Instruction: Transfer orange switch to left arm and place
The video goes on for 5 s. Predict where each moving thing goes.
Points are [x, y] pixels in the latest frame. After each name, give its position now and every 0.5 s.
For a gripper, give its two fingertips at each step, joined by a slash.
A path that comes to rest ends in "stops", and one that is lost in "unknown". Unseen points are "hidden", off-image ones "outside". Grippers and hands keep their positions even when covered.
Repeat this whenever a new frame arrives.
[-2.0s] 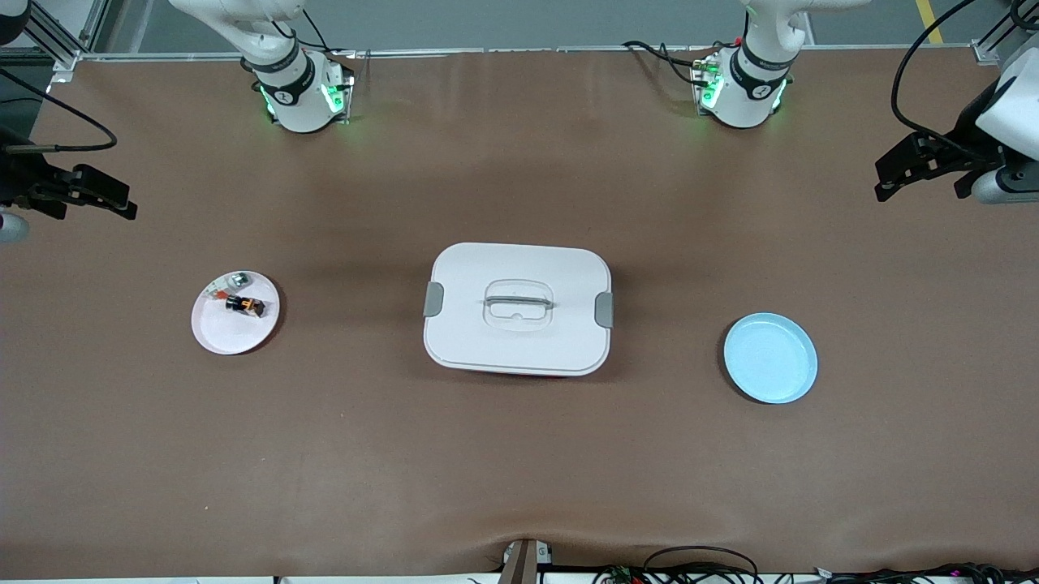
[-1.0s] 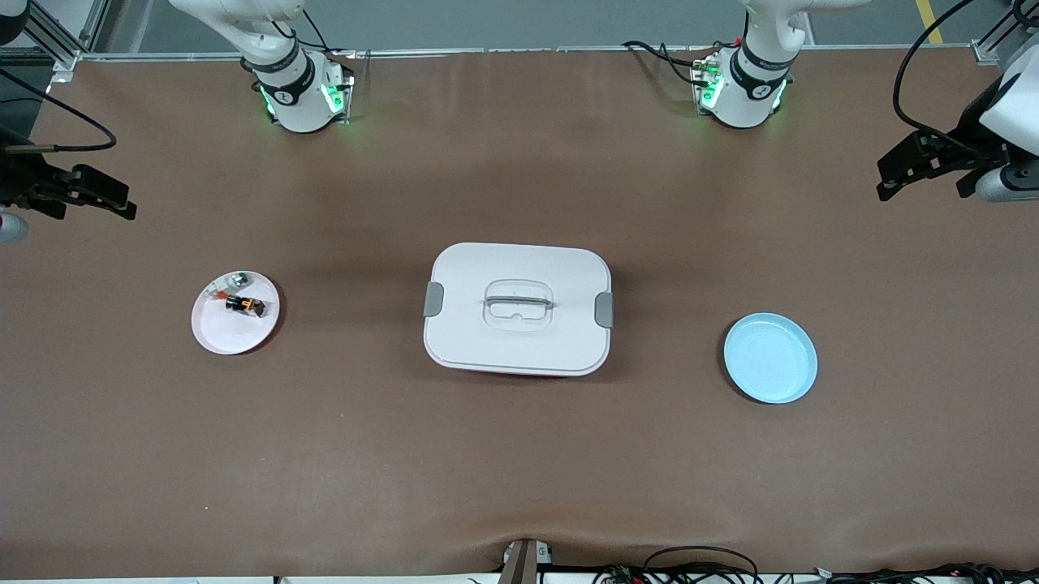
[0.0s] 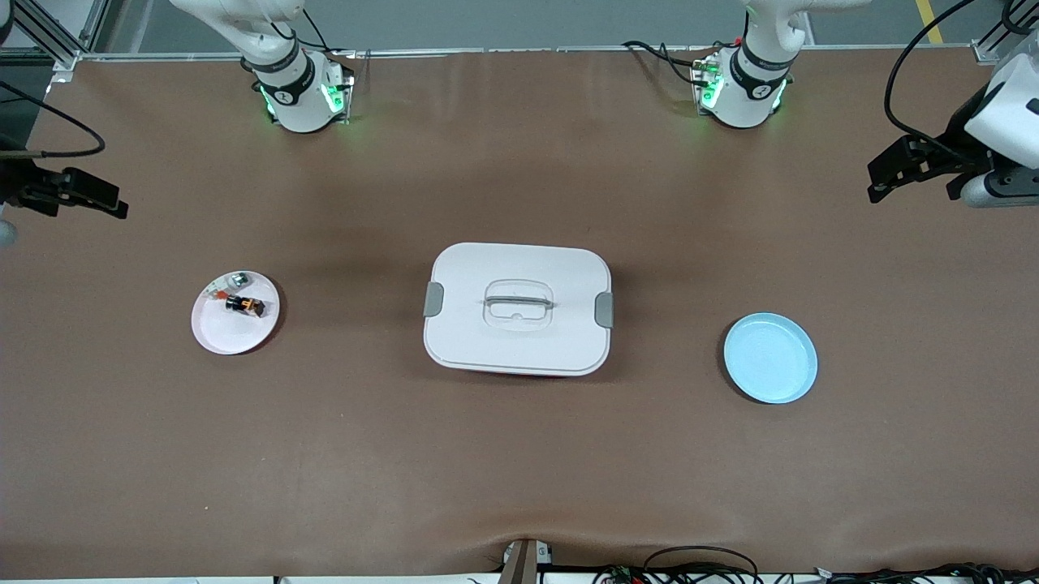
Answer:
robot's left gripper: [874, 197]/[946, 194] [871, 199]/[943, 196] [864, 205]/[935, 202] [863, 207]/[934, 204] [861, 209]/[931, 207] [857, 214]/[926, 212] [857, 214]/[926, 212] [854, 218]/[922, 216] stops
robot's right gripper: [60, 210]/[124, 212] [106, 255]/[162, 258] [155, 281]/[203, 285] [195, 292]/[237, 296] [207, 297]/[249, 303] [218, 299]/[260, 307] [220, 299]/[261, 307] [225, 300]/[266, 308] [223, 304]/[261, 311] [228, 305]/[258, 311] [215, 290]/[249, 296]

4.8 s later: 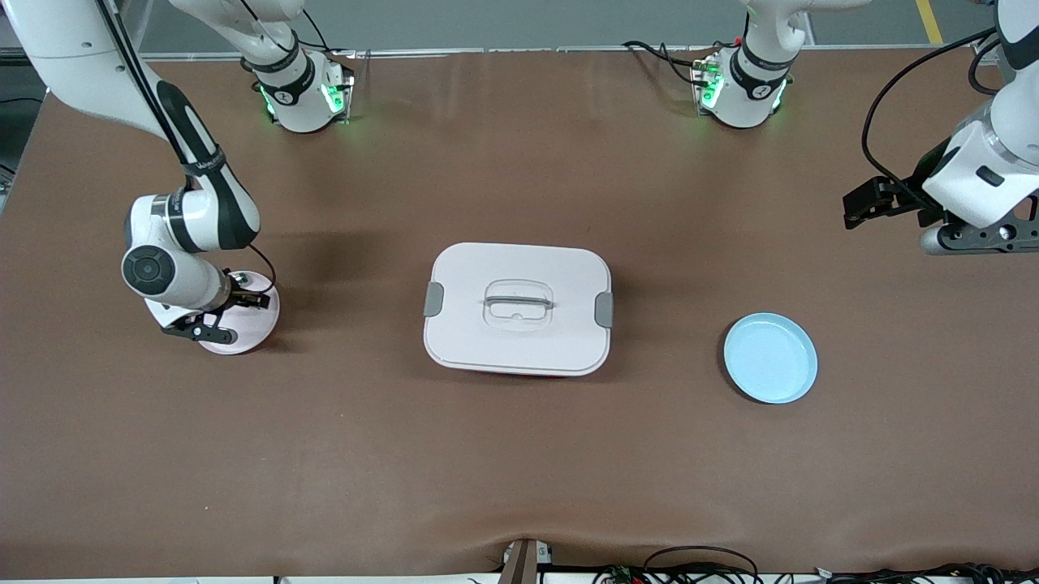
orange and black switch: [247, 300] [254, 277] [323, 226] [397, 182] [505, 199] [585, 207] [590, 210] stops
robot's left gripper: [849, 223]/[917, 221] [848, 224]/[916, 222] [846, 228]/[913, 225] [847, 228]/[914, 226] [835, 228]/[900, 228] [770, 204]/[825, 213] [697, 169]/[745, 187] [623, 161]/[669, 185] [584, 185]/[623, 206] [579, 203]/[612, 222] [572, 211]/[591, 222]
robot's right gripper: [226, 297]/[258, 303] [213, 269]/[249, 276] [245, 214]/[285, 225] [384, 158]/[417, 181] [507, 178]/[527, 213] [582, 186]/[597, 225] [588, 187]/[602, 226] stops

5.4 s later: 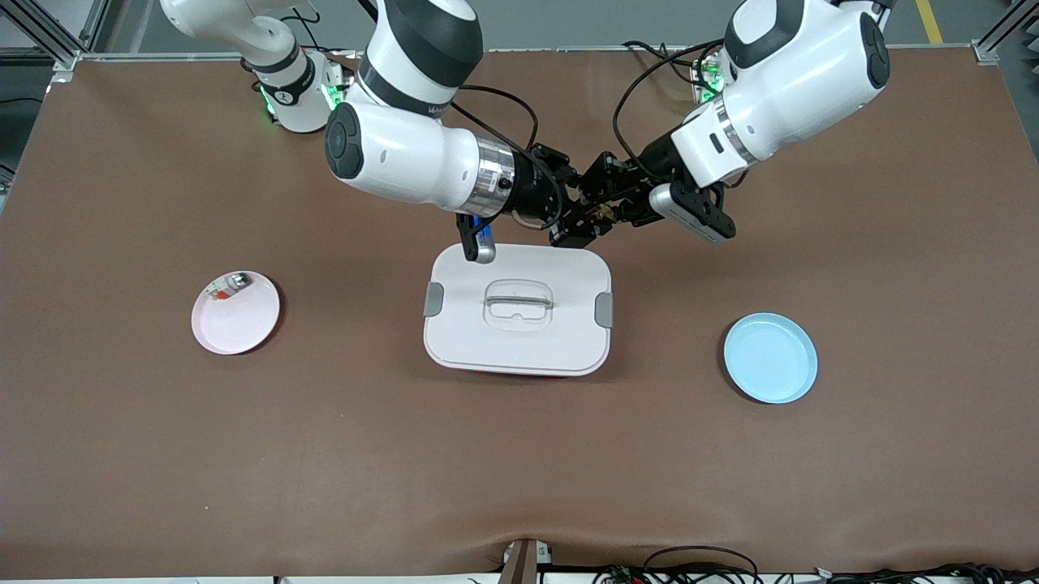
orange and black switch: [594, 211] [655, 234] [716, 257] [783, 307] [788, 343] [780, 351] [774, 354] stops
robot's left gripper: [573, 212]/[593, 223] [631, 236]/[650, 248] [701, 257]/[721, 271] [782, 299]/[795, 318] [782, 341]/[787, 362] [787, 349]/[787, 368] [777, 350]/[777, 369] [772, 350]/[772, 370] [779, 342]/[783, 384] [808, 344]/[835, 390] [845, 336]/[899, 370]
robot's right gripper: [594, 187]/[608, 227] [589, 183]/[607, 236] [567, 191]/[585, 246] [451, 164]/[486, 207] [334, 156]/[380, 180] [211, 181]/[265, 185] [114, 202]/[173, 206] [88, 197]/[148, 203] [71, 188]/[132, 195] stops

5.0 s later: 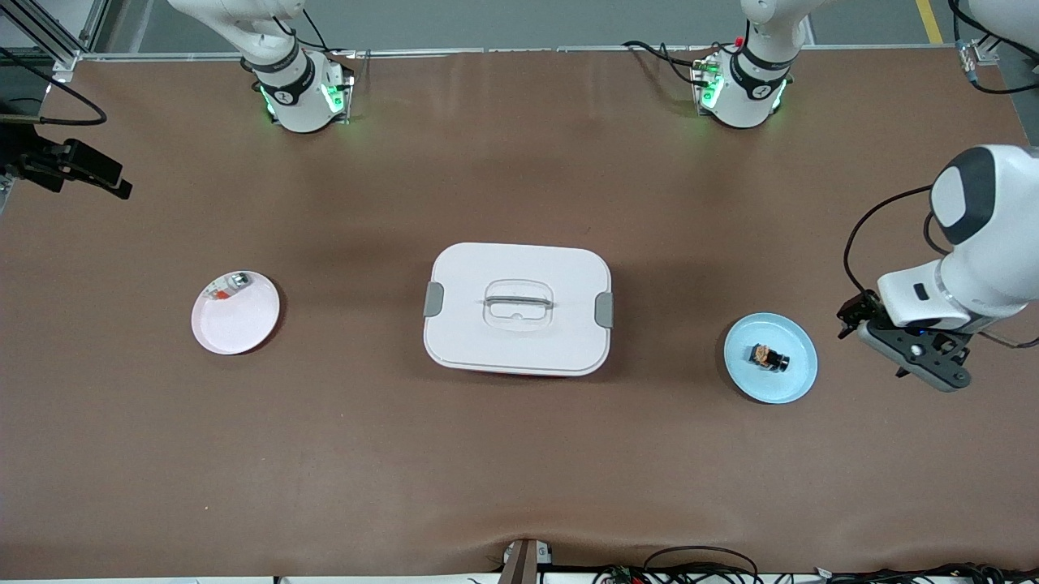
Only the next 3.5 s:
robot's left gripper: [844, 337]/[897, 372] [880, 307]/[948, 325] [879, 271]/[949, 274] [904, 226]/[980, 224] [895, 197]/[967, 196] [873, 179]/[943, 179] [882, 182]/[951, 178] [873, 183]/[942, 179]

